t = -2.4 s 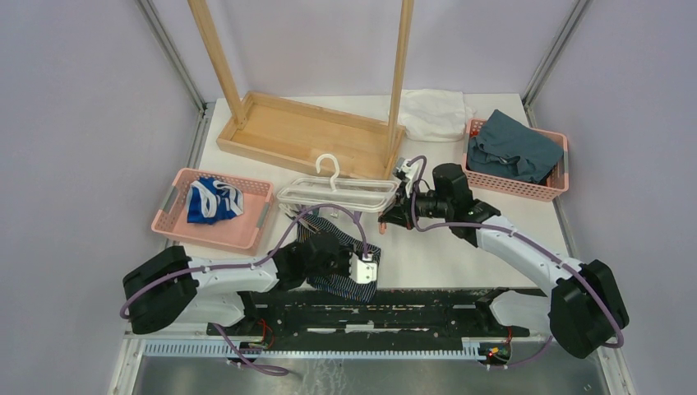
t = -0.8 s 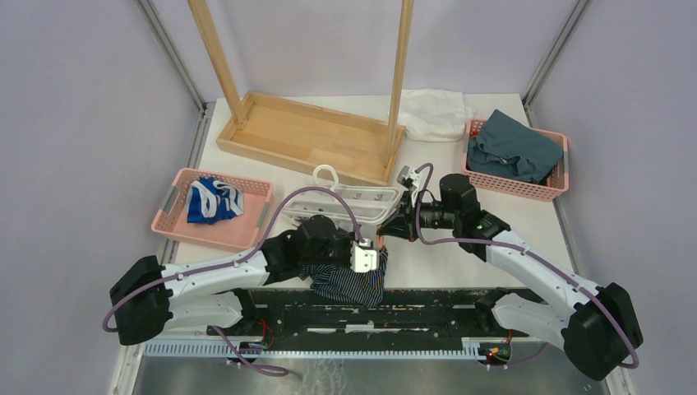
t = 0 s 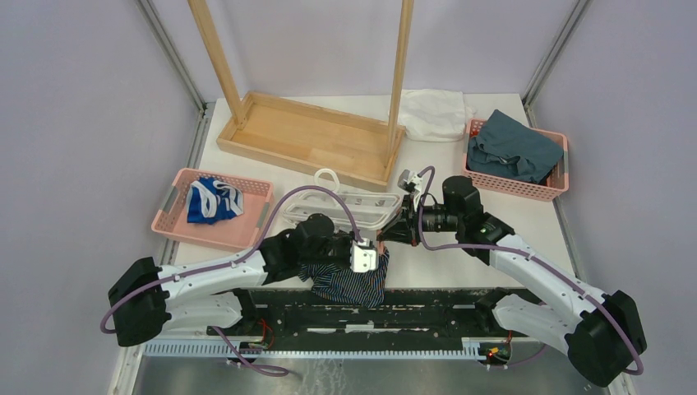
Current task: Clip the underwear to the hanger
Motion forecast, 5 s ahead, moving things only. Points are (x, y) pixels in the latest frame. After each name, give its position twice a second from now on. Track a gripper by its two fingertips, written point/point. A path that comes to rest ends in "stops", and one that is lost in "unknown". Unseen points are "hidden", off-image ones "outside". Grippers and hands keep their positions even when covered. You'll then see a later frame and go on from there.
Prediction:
dark striped underwear: (344, 271) (344, 270) (344, 270) (345, 269) (346, 268) (347, 268) (345, 268) (343, 267) (341, 265) (337, 262) (334, 260)
robot's left gripper: (374, 249)/(374, 249) (376, 246)/(376, 246) (377, 244)/(377, 244) (378, 243)/(378, 243) (380, 243)/(380, 243) (382, 244)/(382, 244) (367, 270)/(367, 270) (368, 269)/(366, 286) (364, 270)/(362, 291) (359, 275)/(359, 297) (357, 271)/(358, 287)
robot's right gripper: (378, 234)/(378, 234) (378, 233)/(378, 233) (378, 230)/(378, 230) (380, 230)/(380, 230) (383, 230)/(383, 230) (385, 228)/(385, 228) (392, 223)/(392, 223) stops

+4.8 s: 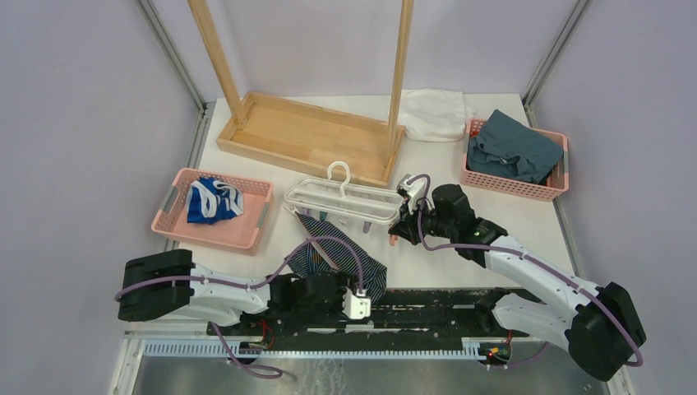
robot's left gripper: (355, 276)/(355, 296) (357, 269)/(359, 283) (358, 276)/(358, 282) (372, 272)/(372, 272) (384, 275)/(383, 280) (377, 266)/(373, 290) (363, 268)/(362, 287) (363, 267)/(363, 287) (366, 272)/(365, 290) (367, 274)/(367, 287) (366, 268)/(367, 278)

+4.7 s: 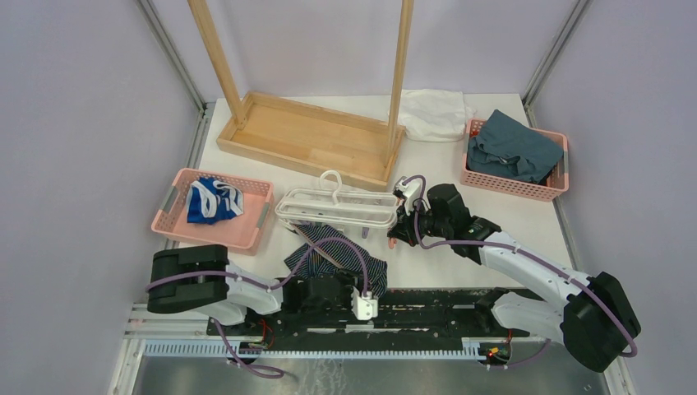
robot's left gripper: (367, 273)/(368, 284) (365, 265)/(366, 280) (367, 269)/(367, 270) (369, 276)/(369, 276) (370, 280)/(369, 289) (370, 272)/(369, 286) (366, 273)/(366, 284) stops

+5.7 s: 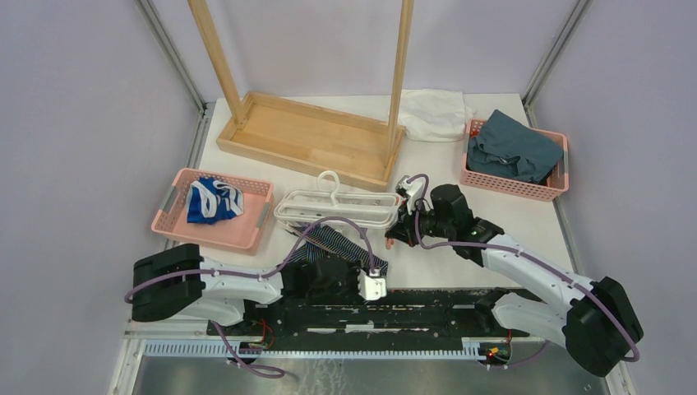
dark striped underwear: (335, 260) (340, 264) (344, 268) stops
robot's left gripper: (373, 269)/(373, 269) (377, 263)/(377, 263) (378, 259)/(378, 259) (378, 257)/(378, 257) (379, 255)/(379, 255) (381, 257)/(381, 257) (382, 259)/(382, 259) (383, 257)/(383, 257) stops

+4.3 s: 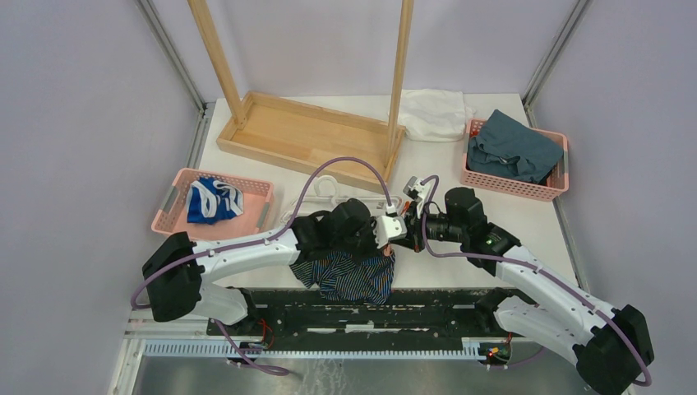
robot's left gripper: (383, 255)/(383, 255) (384, 254)/(384, 254) (386, 255)/(386, 255) (386, 259)/(386, 259) (386, 259)/(386, 259) (385, 259)/(385, 259) (384, 256)/(384, 256) (384, 253)/(384, 253) (382, 249)/(382, 249) (382, 237)/(385, 243) (372, 233)/(380, 249)
robot's right gripper: (385, 237)/(385, 237) (386, 237)/(386, 237) (388, 236)/(388, 236) (389, 236)/(389, 236) (387, 239)/(387, 239) (387, 241)/(387, 241) (386, 241)/(386, 241) (387, 240)/(387, 240) (386, 243)/(387, 239) (385, 249)/(392, 231) (400, 232)/(416, 217)

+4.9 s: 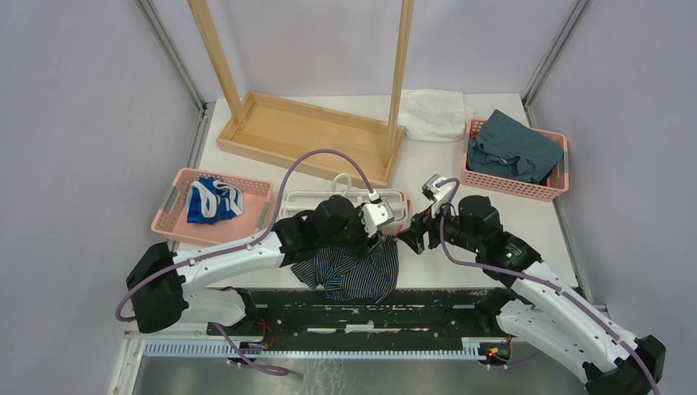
white plastic clip hanger: (347, 211) (349, 211) (350, 211) (350, 211) (349, 211) (351, 216) (363, 228) (370, 227) (376, 227) stops
robot's left gripper: (375, 232)/(382, 248) (330, 208)/(354, 225) (321, 196)/(348, 204) (327, 177)/(344, 184) (341, 183)/(346, 186) (347, 188)/(347, 188) (355, 203)/(355, 203) (359, 204)/(359, 204) stops
robot's right gripper: (397, 233)/(413, 218) (410, 227)/(429, 216) (402, 232)/(421, 222) (400, 237)/(417, 226) (399, 242)/(415, 230) (409, 234)/(424, 219) (411, 244)/(418, 218) (379, 226)/(385, 204) (368, 225)/(372, 206) (364, 225)/(367, 210) (362, 216)/(363, 214)

